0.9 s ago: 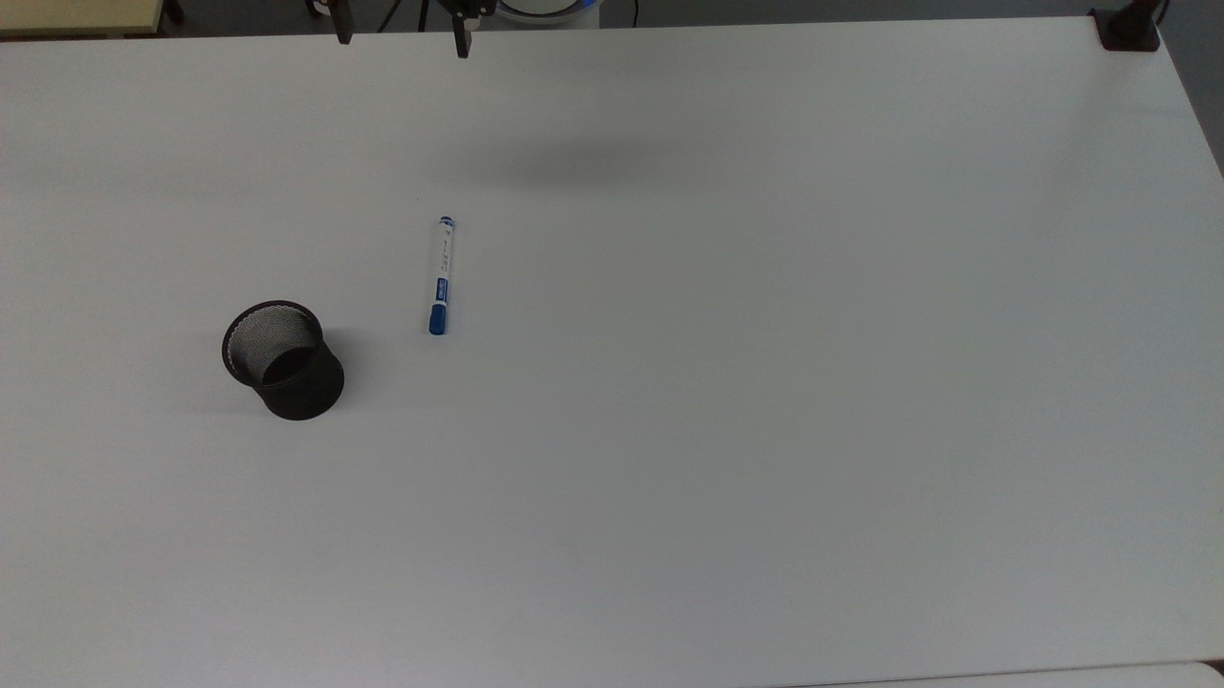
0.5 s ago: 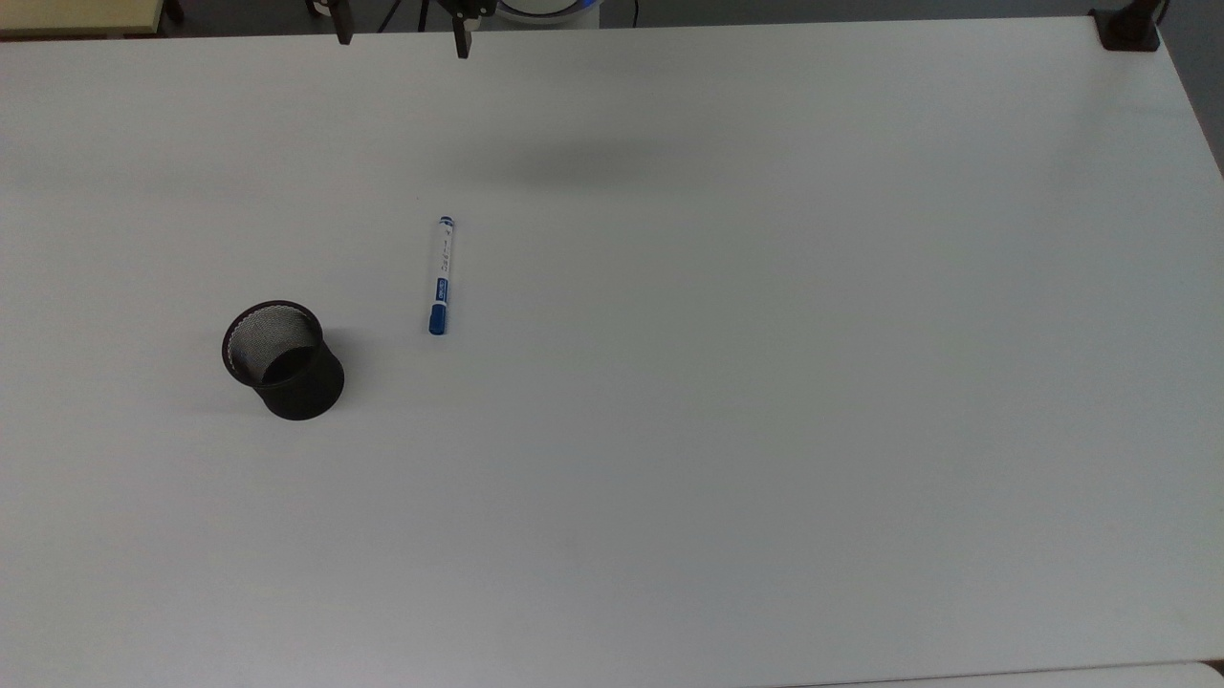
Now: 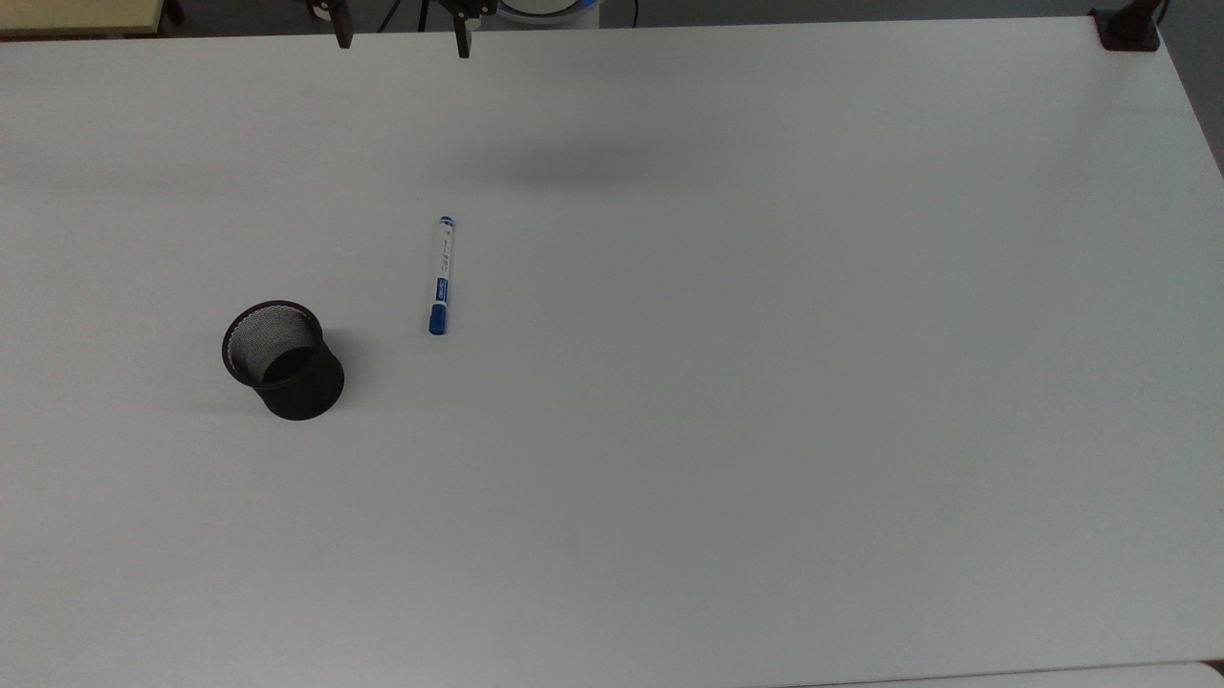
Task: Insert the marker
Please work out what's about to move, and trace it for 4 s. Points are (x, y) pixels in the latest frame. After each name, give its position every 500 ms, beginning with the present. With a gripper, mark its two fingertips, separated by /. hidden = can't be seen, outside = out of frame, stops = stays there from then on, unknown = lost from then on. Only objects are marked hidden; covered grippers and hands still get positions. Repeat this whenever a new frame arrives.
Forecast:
blue and white marker: (442, 275) (442, 275) (442, 275) (436, 276) (320, 254) (223, 294) (241, 351) (263, 368) (272, 367)
gripper: (351, 42)/(458, 50) (344, 170)/(443, 170) (379, 300)/(459, 305) (426, 327)/(443, 329) (308, 280)/(326, 284) (176, 312)/(195, 316) (192, 380)/(209, 385) (179, 369)/(245, 387) (194, 255)/(289, 281)

